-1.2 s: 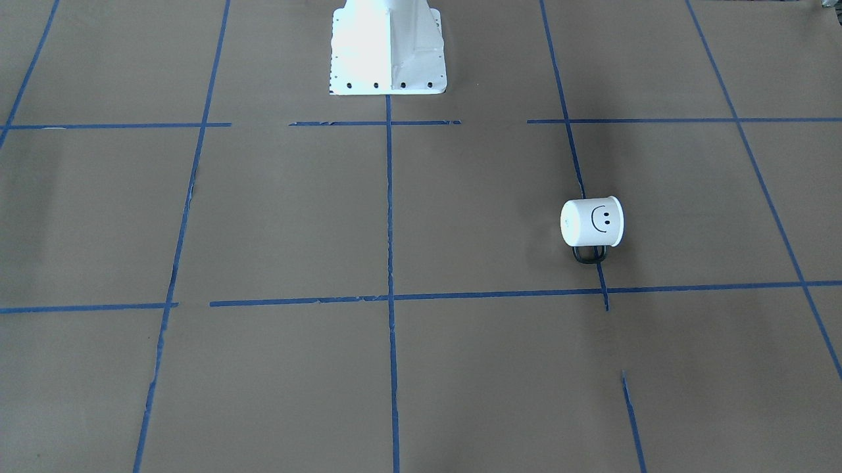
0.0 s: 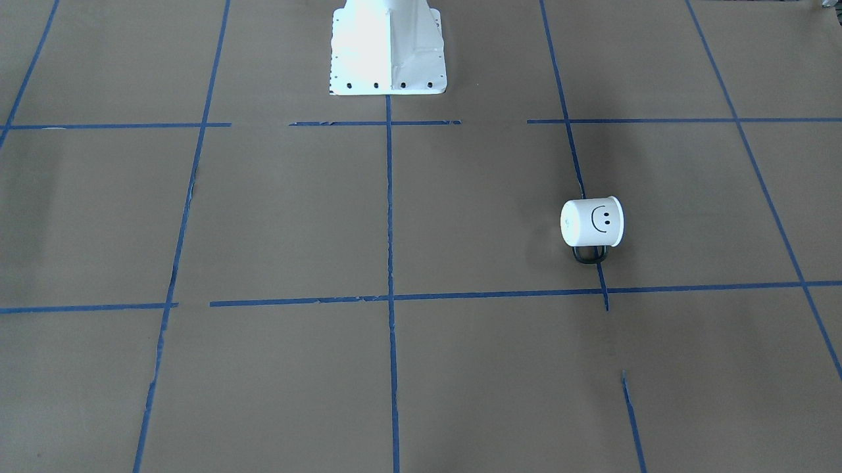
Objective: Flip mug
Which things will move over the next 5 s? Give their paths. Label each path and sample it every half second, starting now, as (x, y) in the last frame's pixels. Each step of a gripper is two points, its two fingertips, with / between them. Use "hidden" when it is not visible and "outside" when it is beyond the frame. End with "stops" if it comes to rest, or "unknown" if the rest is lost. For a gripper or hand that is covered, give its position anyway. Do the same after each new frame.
white smiley mug: (592, 226) (592, 226) (592, 226) (592, 226) (592, 226) (592, 226) (584, 228) (563, 233) (542, 239) (497, 237) (440, 231)
robot's left gripper: outside outside/(800, 187) (731, 197)/(693, 187) (666, 197)/(641, 179) (643, 223)/(623, 201) (614, 223)/(597, 201) (590, 219)/(579, 204) (573, 220)/(570, 215) (542, 224)/(542, 223) (485, 234)/(483, 233) (419, 229)/(417, 229)

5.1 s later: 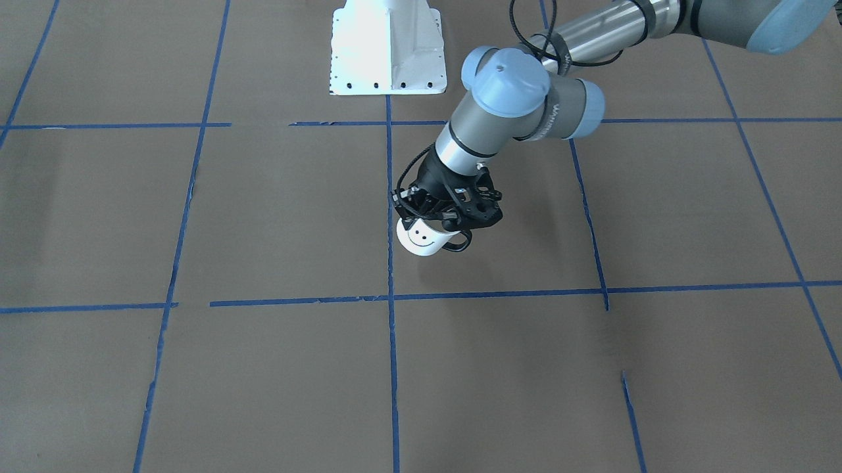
white smiley mug: (429, 230) (417, 227) (406, 224) (395, 221) stops
robot's left gripper: (408, 224)/(405, 224) (375, 216)/(372, 216) (388, 212)/(361, 215) (461, 193)/(408, 190) (678, 226)/(620, 211) outside/(833, 198) outside stops

